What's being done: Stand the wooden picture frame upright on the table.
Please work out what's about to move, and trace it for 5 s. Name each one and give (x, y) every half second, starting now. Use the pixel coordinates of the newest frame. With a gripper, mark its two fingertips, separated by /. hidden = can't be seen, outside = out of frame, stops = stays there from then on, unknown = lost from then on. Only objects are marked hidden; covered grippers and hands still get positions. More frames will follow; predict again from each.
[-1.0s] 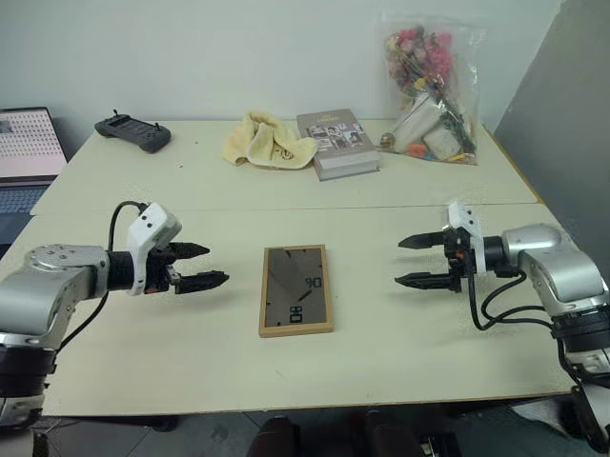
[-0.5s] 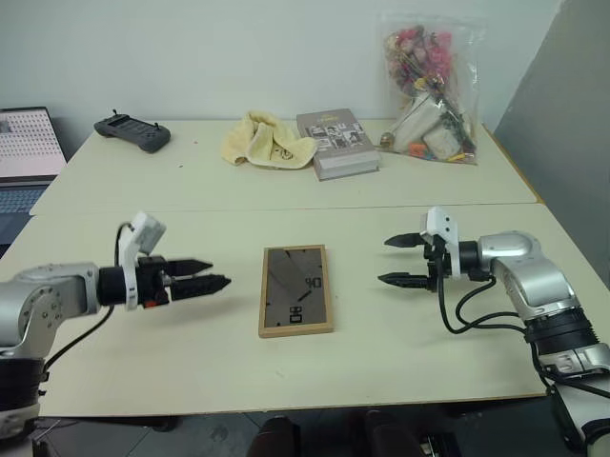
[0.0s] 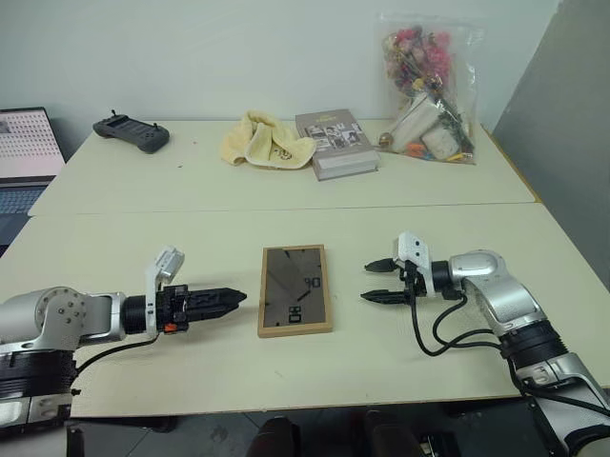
wooden picture frame: (295, 290) (295, 290) (284, 286) (284, 282) (293, 262) (307, 224) (304, 213) (304, 232) (310, 237) (315, 236) (319, 227)
left gripper: (247, 296)/(238, 305) (260, 305)/(253, 313) (275, 304)/(265, 313) (284, 302)/(273, 310) (288, 284)/(280, 292) (304, 251)/(297, 260) (304, 245)/(297, 253) (298, 249)/(292, 259) (303, 253)/(296, 261) (306, 245)/(299, 254) (292, 228)/(285, 231)
right gripper: (360, 295)/(364, 268) (343, 285)/(345, 284) (322, 289)/(324, 287) (321, 285)/(323, 283) (328, 253)/(333, 246) (304, 208)/(315, 184) (288, 223)/(307, 189) (358, 225)/(373, 180) (337, 193)/(336, 214) (335, 195)/(332, 219) (337, 208)/(335, 222)

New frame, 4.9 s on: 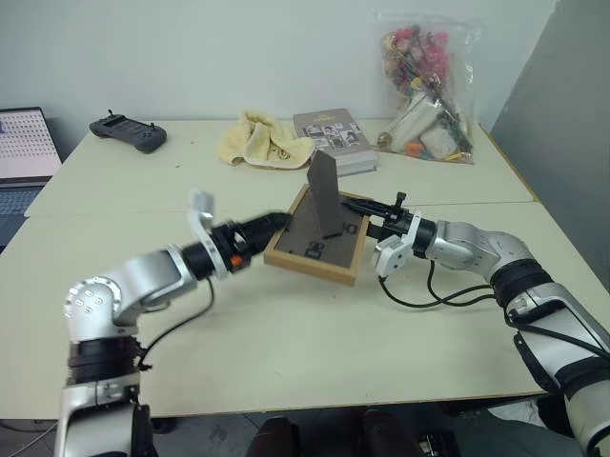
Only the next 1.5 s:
wooden picture frame: (319, 233) (317, 202) (319, 214) (328, 214)
left gripper: (291, 216)/(289, 225) (297, 276)/(270, 258) (300, 299)/(267, 274) (289, 289)/(257, 265)
right gripper: (342, 202)/(337, 221) (318, 231)/(325, 226) (313, 250)/(324, 240) (340, 265)/(354, 244)

